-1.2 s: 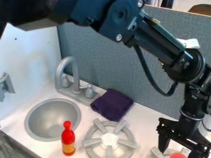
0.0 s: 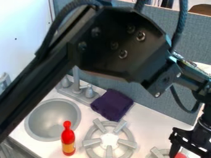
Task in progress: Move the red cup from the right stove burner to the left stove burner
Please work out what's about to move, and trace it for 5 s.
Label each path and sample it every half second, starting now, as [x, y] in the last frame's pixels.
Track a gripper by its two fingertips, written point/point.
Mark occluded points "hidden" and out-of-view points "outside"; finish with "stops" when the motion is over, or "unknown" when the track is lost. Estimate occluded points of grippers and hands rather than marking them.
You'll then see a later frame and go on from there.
red plastic cup: [178, 157] [178, 157] [180, 157] [182, 157] [182, 157] [175, 157] [155, 157] [132, 151] [112, 135] [106, 129] [107, 131]
black robot gripper: [172, 157]/[200, 157] [180, 157]/[207, 157] [183, 157]/[204, 157] [184, 157]/[199, 157] [187, 157]/[192, 157] [179, 157]/[184, 157] [161, 157]/[166, 157] [139, 157]/[144, 157] [117, 140]/[122, 142] [109, 132]/[114, 133] [111, 132]/[116, 134]

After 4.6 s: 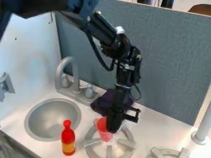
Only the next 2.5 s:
red plastic cup: [106, 130] [108, 131] [110, 132] [112, 133] [111, 133] [110, 133]
black robot gripper: [109, 132]/[114, 133] [112, 132]/[117, 134] [114, 133]/[119, 135] [115, 134]/[122, 136] [108, 132]/[123, 137] [102, 130]/[124, 138]

